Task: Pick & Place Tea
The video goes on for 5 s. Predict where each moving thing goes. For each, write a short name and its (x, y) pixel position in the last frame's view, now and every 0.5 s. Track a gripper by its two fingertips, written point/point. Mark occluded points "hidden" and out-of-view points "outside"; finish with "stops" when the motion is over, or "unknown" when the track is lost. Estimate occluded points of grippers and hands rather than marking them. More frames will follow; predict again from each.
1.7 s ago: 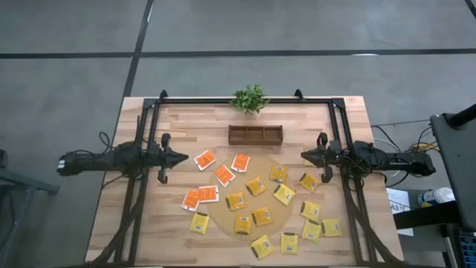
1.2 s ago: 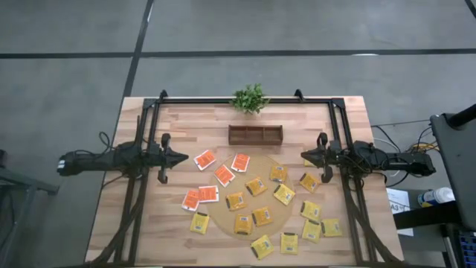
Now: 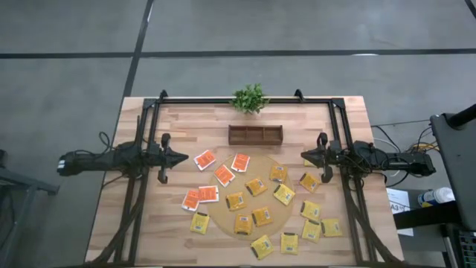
robot's right gripper: (300, 156)/(300, 155) (300, 155)/(300, 154) (301, 154)/(301, 153) (311, 146)/(310, 145) (339, 134)/(338, 133) (354, 121)/(353, 120) (324, 114)/(324, 113) (296, 117)/(296, 116) (285, 108)/(285, 106) (274, 108)/(274, 107) (275, 98)/(275, 97)

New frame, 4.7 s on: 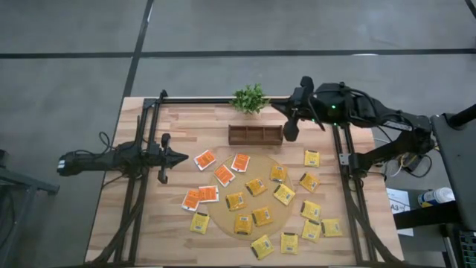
robot's right gripper: (271, 105)/(272, 104) (278, 100)/(279, 99) (277, 102)/(278, 101) (293, 101)/(294, 100) (306, 113)/(307, 112) (314, 113)/(315, 112) (309, 97)/(310, 97) (306, 96)/(307, 96) (311, 112)/(312, 111) (314, 121)/(314, 120) (308, 122)/(308, 121)

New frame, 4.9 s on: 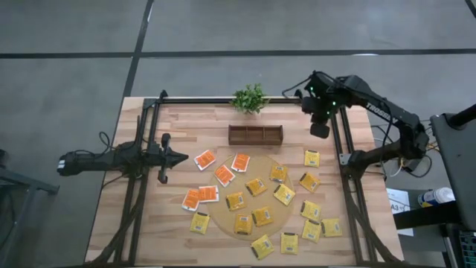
robot's right gripper: (311, 122)/(311, 121) (307, 124)/(308, 123) (309, 134)/(311, 127) (312, 140)/(311, 131) (312, 148)/(312, 139) (310, 151)/(310, 144) (307, 153)/(308, 145) (311, 155)/(311, 146) (311, 157)/(311, 148) (310, 159)/(310, 152) (310, 159)/(310, 152)

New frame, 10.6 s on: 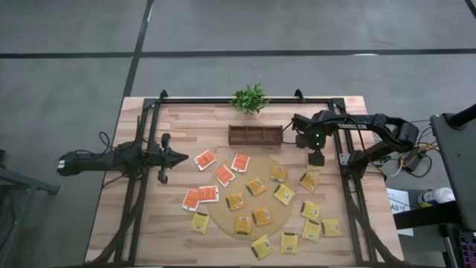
robot's right gripper: (313, 160)/(313, 149) (314, 162)/(314, 152) (312, 164)/(311, 154) (313, 166)/(312, 157) (313, 166)/(312, 159) (315, 161)/(315, 153) (303, 147)/(305, 140) (295, 137)/(296, 130) (292, 132)/(293, 125) (292, 137)/(293, 129) (292, 137)/(293, 130)

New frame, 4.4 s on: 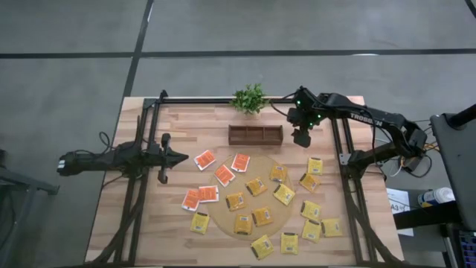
robot's right gripper: (292, 136)/(293, 128) (292, 137)/(293, 129) (297, 148)/(299, 141) (306, 157)/(313, 152) (313, 159)/(322, 157) (310, 162)/(318, 161) (312, 164)/(321, 163) (309, 161)/(318, 161) (312, 163)/(321, 163) (312, 163)/(315, 163) (307, 154)/(307, 154)

